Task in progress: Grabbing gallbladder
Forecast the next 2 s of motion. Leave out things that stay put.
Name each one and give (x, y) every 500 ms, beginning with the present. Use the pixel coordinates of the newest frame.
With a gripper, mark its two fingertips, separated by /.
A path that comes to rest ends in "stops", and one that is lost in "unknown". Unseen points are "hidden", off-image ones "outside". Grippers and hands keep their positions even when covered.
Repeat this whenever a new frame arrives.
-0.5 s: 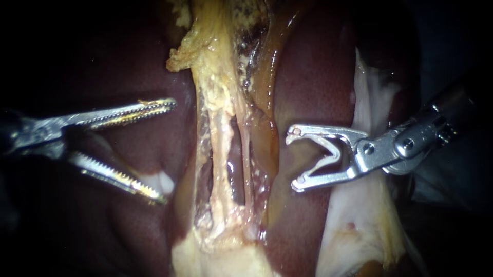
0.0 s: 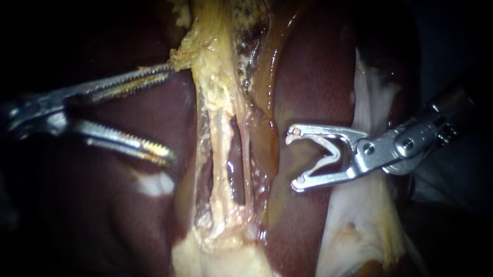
left gripper: (175, 69)/(174, 161) (183, 8)/(196, 86) (195, 24)/(213, 82) (202, 33)/(214, 67) (210, 42)/(215, 53)

